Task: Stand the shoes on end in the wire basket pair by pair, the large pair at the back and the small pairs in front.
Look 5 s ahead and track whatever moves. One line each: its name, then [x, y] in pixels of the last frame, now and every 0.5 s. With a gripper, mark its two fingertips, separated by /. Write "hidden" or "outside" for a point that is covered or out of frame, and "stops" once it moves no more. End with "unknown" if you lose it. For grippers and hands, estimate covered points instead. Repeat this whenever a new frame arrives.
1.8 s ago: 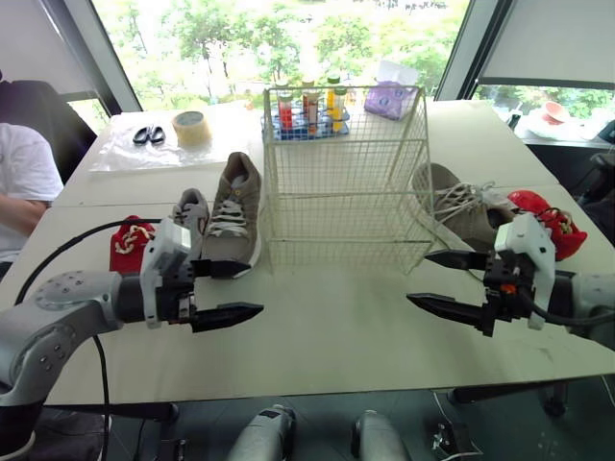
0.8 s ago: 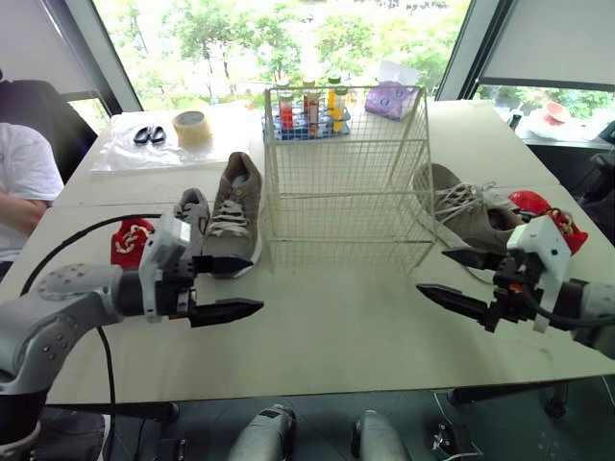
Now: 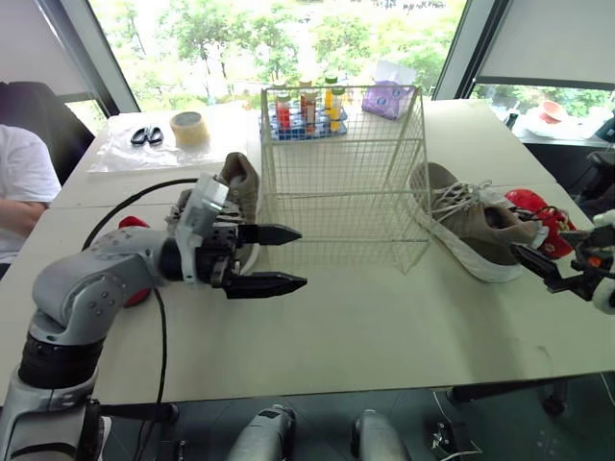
large taupe sneaker: [473, 221] [469, 221] [461, 217] [450, 206] [485, 72] [387, 95] [307, 115] [309, 114] [334, 70] [346, 55] [346, 44]
small white sneaker: [507, 221] [505, 220] [501, 219] [498, 218] stops
left gripper: [303, 236]/[307, 280] [306, 235]/[312, 281] [305, 235]/[314, 282] [303, 226]/[313, 270] [281, 159]/[291, 187] [249, 123]/[260, 134] [224, 95]/[237, 93] [231, 97]/[241, 94] [237, 83]/[244, 77] [251, 78]/[259, 71] [257, 73]/[263, 66]
right gripper: [558, 233]/[508, 246] [529, 241]/[490, 246] [509, 226]/[493, 231] [495, 212]/[480, 219] [546, 90]/[529, 97] [467, 98]/[455, 115] [403, 106]/[394, 131] [420, 105]/[405, 129] [507, 72]/[467, 92] [436, 43]/[414, 50] [396, 8]/[384, 2]

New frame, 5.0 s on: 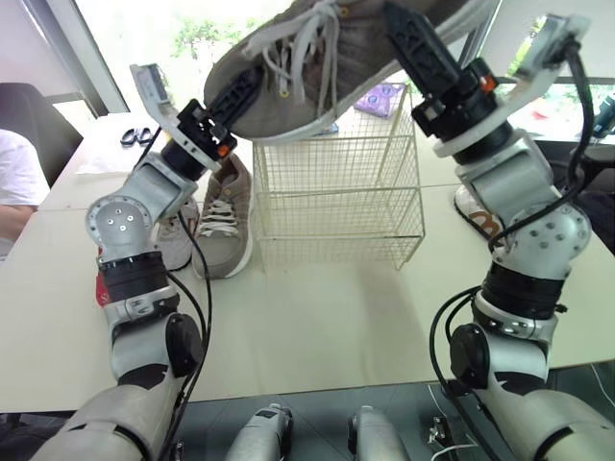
large taupe sneaker: [346, 44] [346, 51] [367, 27] [392, 31] [394, 54] [388, 65] [362, 88] [344, 101] [344, 102] [339, 103] [351, 99]
large taupe sneaker: [223, 218] [223, 218] [222, 217] [221, 217] [221, 217] [221, 217] [218, 218] [214, 218] stops
small white sneaker: [495, 216] [495, 216] [495, 216] [495, 215] [495, 214] [495, 214] [491, 212] [487, 211] [486, 210] [483, 209] [481, 208]
small white sneaker: [176, 230] [176, 230] [175, 230] [173, 230] [172, 230] [172, 230] [169, 231] [165, 232] [164, 232] stops
white wire basket: [335, 178] [335, 178] [335, 177] [334, 176] [334, 176] [334, 176] [330, 175] [327, 175] stops
left gripper: [257, 73]/[263, 66] [265, 94]/[274, 88] [263, 120]/[273, 118] [258, 137]/[273, 139] [257, 136]/[275, 142] [254, 134]/[274, 140] [259, 135]/[279, 141] [259, 130]/[280, 137] [258, 130]/[280, 137] [260, 136]/[282, 143] [264, 141]/[286, 148]
right gripper: [396, 8]/[384, 2] [395, 11]/[384, 7] outside [423, 12]/[411, 23] [415, 17]/[399, 43] [407, 44]/[388, 90] [416, 38]/[395, 89] [403, 43]/[367, 84] [379, 71]/[345, 93] [363, 78]/[343, 94] [364, 74]/[347, 92]

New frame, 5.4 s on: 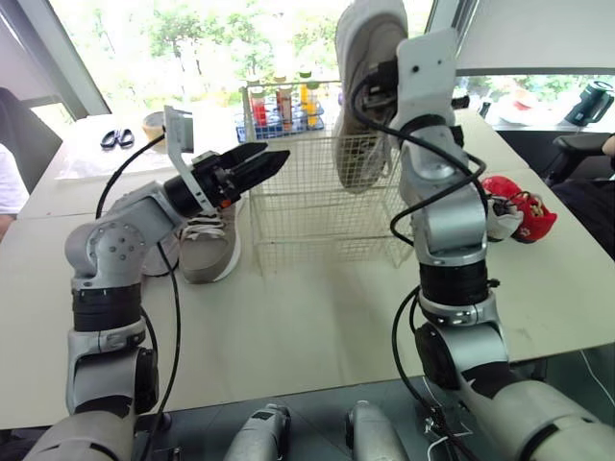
large taupe sneaker: [370, 93] [374, 105] [381, 107] [384, 107] [385, 107] [389, 108] [392, 108] [398, 108] stops
large taupe sneaker: [210, 219] [210, 219] [214, 218] [216, 218] [216, 217] [220, 215] [221, 207] [199, 42] [245, 21] [304, 43] [313, 79]
small white sneaker: [481, 208] [481, 208] [485, 210] [488, 211] [489, 211] [493, 214] [494, 214] stops
small white sneaker: [160, 234] [160, 234] [166, 232] [168, 231] [168, 231] [172, 230] [173, 229] stops
white wire basket: [331, 177] [331, 177] [335, 177] [337, 177] [338, 177] [343, 178] [344, 178] [349, 178] stops
left gripper: [268, 144]/[290, 152] [259, 143]/[283, 151] [218, 125]/[247, 131] [212, 144]/[234, 148] [217, 172]/[230, 175] [224, 191]/[237, 195] [210, 187]/[220, 191] outside outside [266, 4]/[287, 5] [293, 60]/[314, 76]
right gripper: [373, 70]/[355, 90] [393, 85]/[374, 98] [408, 100]/[367, 136] [389, 104]/[349, 153] [360, 106]/[329, 163] [359, 105]/[327, 163] [363, 108]/[331, 164] [367, 104]/[334, 159] [375, 98]/[337, 154] [383, 92]/[340, 149] [386, 97]/[343, 152]

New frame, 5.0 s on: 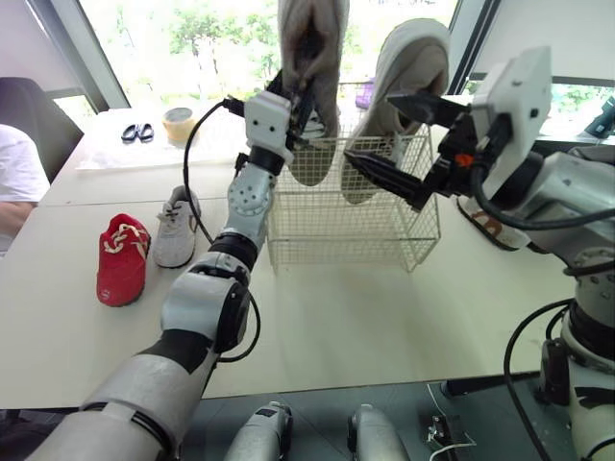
large taupe sneaker: [313, 79] [297, 108] [294, 109] [292, 110] [292, 110] [292, 110] [290, 110] [288, 109] [291, 109] stops
small white sneaker: [498, 217] [495, 216] [495, 216] [495, 216] [495, 216] [493, 213] [494, 130] [443, 54] [327, 136] [320, 133] [322, 99]
left gripper: [293, 60]/[314, 76] [241, 106]/[285, 125] [263, 144]/[289, 169] [281, 170]/[294, 197] [284, 172]/[300, 200] [282, 169]/[300, 196] [279, 148]/[295, 167] [273, 115]/[286, 120] [268, 110]/[281, 113] [270, 120]/[282, 122] [274, 96]/[285, 95]
right gripper: [386, 97]/[343, 152] [388, 105]/[347, 159] [460, 155]/[427, 183] [530, 208]/[503, 210] [528, 220]/[498, 232] [516, 216]/[492, 228] [514, 134]/[496, 145] [477, 52]/[454, 76] [402, 117]/[373, 160] [397, 74]/[373, 147] [380, 62]/[361, 106]

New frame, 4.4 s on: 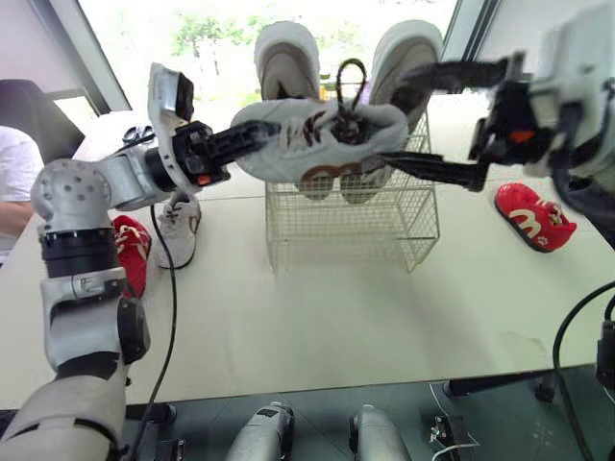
small white sneaker: [320, 140] [322, 106] [323, 71] [322, 46] [310, 48] [332, 62] [320, 51] [336, 61] [399, 97] [388, 143] [379, 180]
left gripper: [269, 125]/[282, 128] [273, 101]/[284, 100] [277, 77]/[286, 73] [278, 60]/[286, 53] [266, 62]/[274, 57] [285, 81]/[295, 76] [275, 64]/[284, 59] [270, 79]/[279, 76] [256, 140]/[268, 143] [259, 146]/[271, 149] [255, 148]/[268, 153]
right gripper: [400, 76]/[376, 156] [384, 65]/[364, 114] [367, 53]/[352, 73] [352, 44]/[340, 41] [337, 38]/[326, 35] [357, 0]/[345, 0] [350, 26]/[337, 24] [366, 46]/[355, 47] [419, 80]/[409, 93] [412, 112]/[401, 140] [411, 130]/[397, 173]

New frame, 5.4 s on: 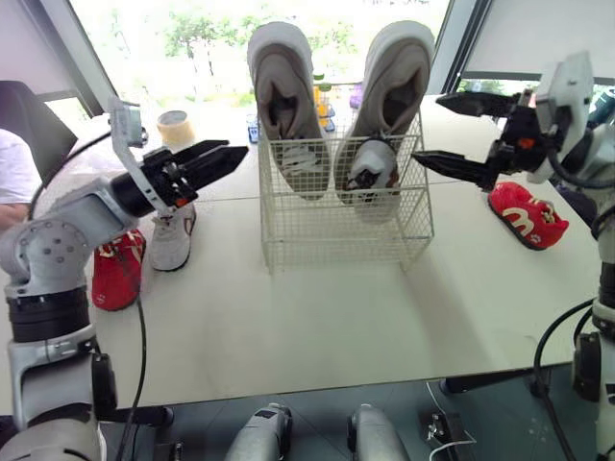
large taupe sneaker: [386, 110] [389, 110] [392, 110] [390, 110] [397, 112] [391, 111] [398, 112] [403, 114] [407, 116] stops
large taupe sneaker: [289, 109] [292, 109] [294, 109] [292, 109] [299, 109] [294, 109] [300, 109] [306, 111] [311, 112] stops
small white sneaker: [375, 181] [377, 181] [379, 181] [377, 181] [383, 182] [378, 182] [384, 182] [388, 184] [391, 185] stops
small white sneaker: [173, 230] [175, 229] [175, 229] [175, 229] [178, 215] [206, 85] [276, 78] [298, 112] [306, 146] [312, 173] [312, 173]
white wire basket: [344, 179] [347, 179] [349, 179] [347, 179] [352, 179] [348, 179] [353, 179] [358, 180] [362, 182] stops
left gripper: [230, 142]/[249, 148] [184, 181]/[195, 184] [176, 198]/[186, 202] [185, 215]/[195, 219] [190, 203]/[200, 207] [210, 41]/[227, 41] [286, 42]/[304, 42] [298, 79]/[325, 86] [292, 113]/[330, 127] [281, 145]/[324, 165] [256, 166]/[274, 196]
right gripper: [435, 100]/[410, 155] [371, 134]/[358, 205] [372, 132]/[358, 202] [378, 132]/[362, 200] [383, 129]/[363, 197] [386, 116]/[364, 183] [382, 118]/[360, 183] [382, 119]/[360, 184] [383, 119]/[360, 185] [407, 115]/[379, 177] [520, 95]/[470, 133]

